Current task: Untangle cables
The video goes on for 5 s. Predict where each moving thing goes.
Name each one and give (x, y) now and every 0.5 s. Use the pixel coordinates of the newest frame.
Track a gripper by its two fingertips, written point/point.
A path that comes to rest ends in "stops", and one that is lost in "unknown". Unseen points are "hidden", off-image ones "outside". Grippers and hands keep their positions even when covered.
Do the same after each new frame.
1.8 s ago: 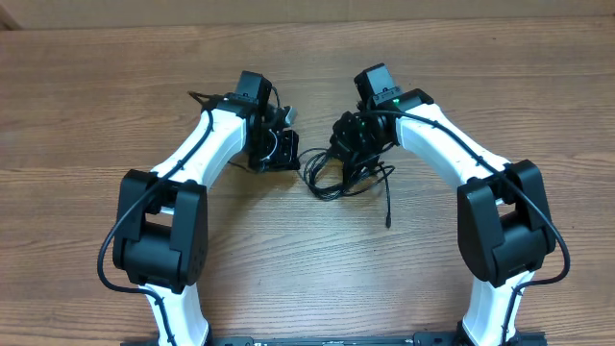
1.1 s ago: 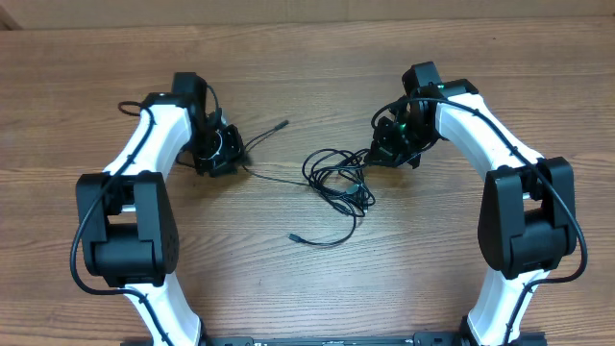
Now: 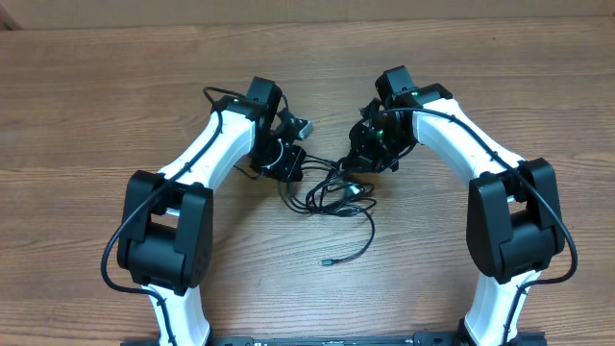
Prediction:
long coiled black cable: (322, 188) (301, 177) (281, 166) (265, 157) stops
short black cable with silver plugs: (344, 206) (313, 193) (283, 180) (258, 169) stops
robot's left gripper: (299, 177)/(299, 178) (254, 103)/(254, 103) (240, 140)/(254, 136) (245, 156)/(281, 144) (223, 132)/(265, 116) (222, 140)/(264, 123) stops
robot's right gripper: (347, 169)/(347, 169) (350, 166)/(350, 166) (348, 148)/(385, 166) (363, 150)/(402, 165) stops

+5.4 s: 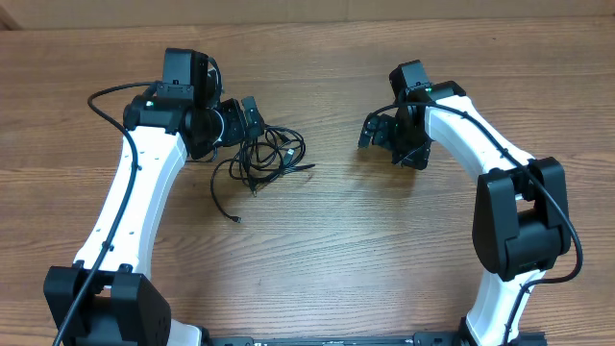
long coiled black cable: (267, 156) (267, 156) (267, 156) (267, 154) (267, 154) (267, 154) (267, 154) (268, 149) (268, 136) (260, 129) (240, 137)
short black cable with silver plugs: (258, 169) (258, 169) (258, 169) (258, 169) (258, 169) (258, 169) (258, 169) (262, 169) (283, 164) (319, 154) (351, 151)
robot's left gripper: (220, 141)/(262, 123) (220, 141)/(262, 123) (220, 141)/(262, 123) (239, 134)/(241, 133) (240, 136)/(240, 135) (239, 130)/(239, 130) (219, 134)/(252, 121) (260, 154)/(260, 154) (264, 103)/(264, 103) (207, 117)/(207, 116) (166, 125)/(167, 124)
robot's right gripper: (363, 147)/(402, 162) (363, 147)/(402, 162) (363, 147)/(402, 162) (361, 143)/(400, 158) (346, 138)/(381, 157) (345, 139)/(361, 148) (311, 147)/(333, 161) (306, 160)/(316, 167) (331, 176)/(331, 176) (394, 168)/(394, 168) (445, 166)/(445, 166)

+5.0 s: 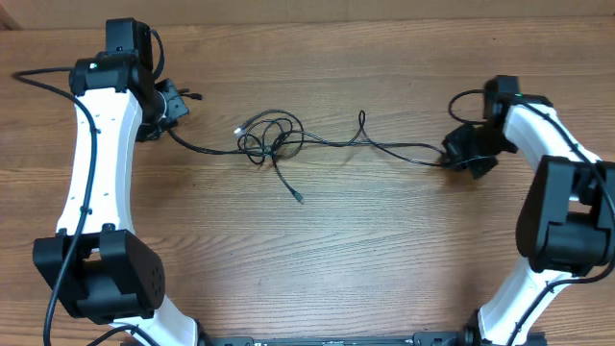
long coiled black cable: (240, 137) (223, 146) (245, 153) (242, 159) stops
short black cable with silver plugs: (351, 151) (382, 145) (369, 148) (369, 148) (369, 148) (369, 148) (372, 148) (381, 147) stops
robot's left gripper: (166, 125)/(167, 124) (144, 142)/(144, 142) (197, 146)/(202, 143) (179, 158)/(219, 137) (206, 135)/(250, 120) (244, 161)/(267, 156) (252, 160)/(260, 158) (249, 154)/(259, 152) (246, 153)/(262, 149) (246, 164)/(262, 160) (245, 163)/(263, 159)
robot's right gripper: (445, 166)/(445, 166) (477, 171)/(477, 171) (438, 159)/(466, 193) (404, 157)/(436, 186) (374, 146)/(401, 178) (346, 140)/(375, 167) (324, 150)/(346, 167) (318, 133)/(341, 155) (308, 118)/(330, 146) (313, 112)/(338, 143) (314, 115)/(339, 146)

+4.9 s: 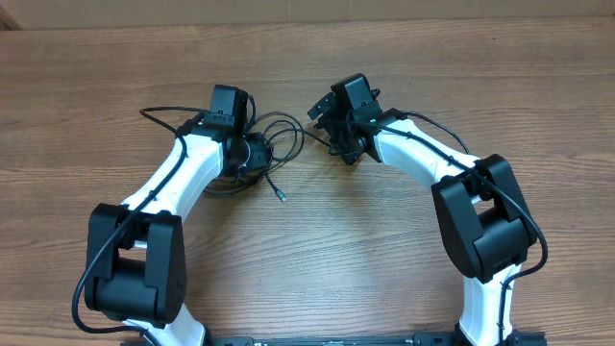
long coiled black cable: (242, 159) (243, 159) (244, 159) (245, 160) (246, 161) (247, 162) (248, 162) (249, 163) (251, 164) (254, 166) (256, 168)
short black cable with silver plugs: (381, 147) (381, 147) (383, 154) (386, 164) (386, 169) (386, 173) (387, 175) (388, 178) (389, 182) (391, 189) (394, 193)
robot's left gripper: (245, 163)/(263, 159) (237, 165)/(271, 157) (234, 166)/(275, 156) (234, 166)/(275, 156) (234, 166)/(275, 156) (234, 166)/(275, 156) (234, 166)/(275, 156) (233, 166)/(274, 156) (228, 165)/(269, 155) stops
robot's right gripper: (314, 114)/(339, 145) (315, 117)/(341, 148) (329, 135)/(330, 136) (335, 146)/(336, 147) (340, 155)/(341, 156) (345, 160)/(345, 161) (347, 164)/(348, 165) (350, 169)/(350, 169) (356, 179)/(356, 180) (358, 195)/(358, 195) (364, 195)/(364, 195)

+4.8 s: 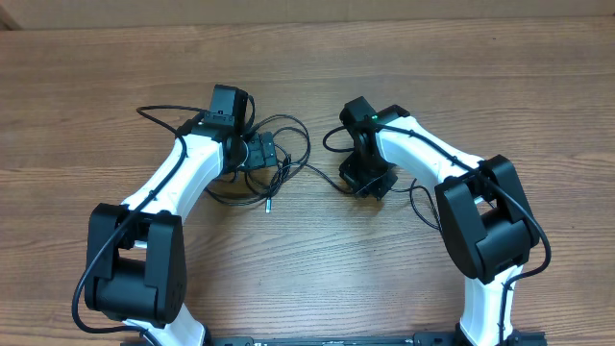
long coiled black cable: (256, 167) (257, 169) (258, 170) (258, 170) (258, 170) (259, 170) (265, 168) (281, 166) (293, 167) stops
short black cable with silver plugs: (392, 192) (396, 195) (401, 198) (401, 195) (397, 191) (390, 184) (377, 158) (373, 131) (383, 129) (397, 127) (400, 128)
robot's left gripper: (228, 165)/(269, 155) (228, 165)/(269, 155) (228, 165)/(269, 155) (228, 163)/(269, 153) (228, 163)/(269, 153) (228, 162)/(269, 153) (247, 166)/(251, 165) (249, 165)/(250, 165) (261, 136)/(289, 130) (240, 148)/(277, 141) (237, 157)/(275, 150)
robot's right gripper: (359, 195)/(360, 196) (370, 192)/(370, 193) (361, 192)/(380, 208) (341, 173)/(367, 193) (339, 164)/(365, 192) (360, 173)/(360, 173) (351, 120)/(351, 120) (364, 78)/(364, 78) (368, 83)/(368, 83) (417, 105)/(417, 105) (420, 107)/(420, 107)

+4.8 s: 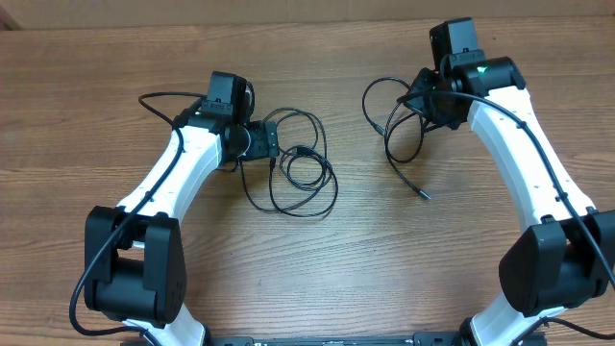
robot's right gripper: (421, 107)/(421, 107) (419, 102)/(419, 102) (408, 95)/(421, 102) (384, 114)/(421, 136) (384, 129)/(423, 151) (392, 127)/(420, 139) (373, 125)/(401, 132) (370, 135)/(397, 138) (368, 137)/(389, 137) (369, 140)/(387, 140) (378, 143)/(378, 143)

